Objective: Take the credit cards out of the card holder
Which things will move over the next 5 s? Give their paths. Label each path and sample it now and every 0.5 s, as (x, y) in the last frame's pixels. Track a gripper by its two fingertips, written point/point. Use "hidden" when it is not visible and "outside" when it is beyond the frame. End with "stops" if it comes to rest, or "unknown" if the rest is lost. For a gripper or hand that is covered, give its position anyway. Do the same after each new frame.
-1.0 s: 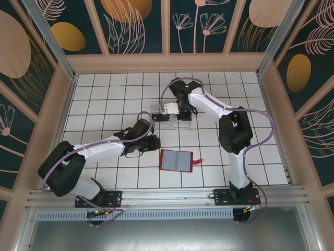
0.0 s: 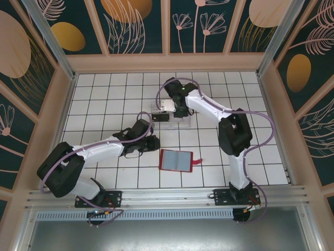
red card holder: (176, 161) (176, 161) (176, 161) (176, 161) (177, 161) (180, 162) (182, 162) (184, 162) stops
robot's left gripper: (158, 144)/(160, 144) (157, 144)/(159, 143) (157, 140)/(159, 140) (152, 139)/(154, 138) (147, 139)/(149, 138) (147, 139)/(149, 138) (146, 139)/(148, 138) (123, 128)/(141, 126) (87, 126)/(105, 118) (79, 123)/(97, 115) (87, 116)/(105, 111)
robot's right gripper: (179, 111)/(179, 108) (178, 103)/(180, 100) (176, 126)/(179, 126) (165, 148)/(171, 146) (163, 159)/(172, 155) (172, 160)/(181, 157) (180, 151)/(189, 149) (212, 118)/(229, 122) (239, 116)/(256, 124) (227, 111)/(245, 114) (227, 110)/(245, 113)

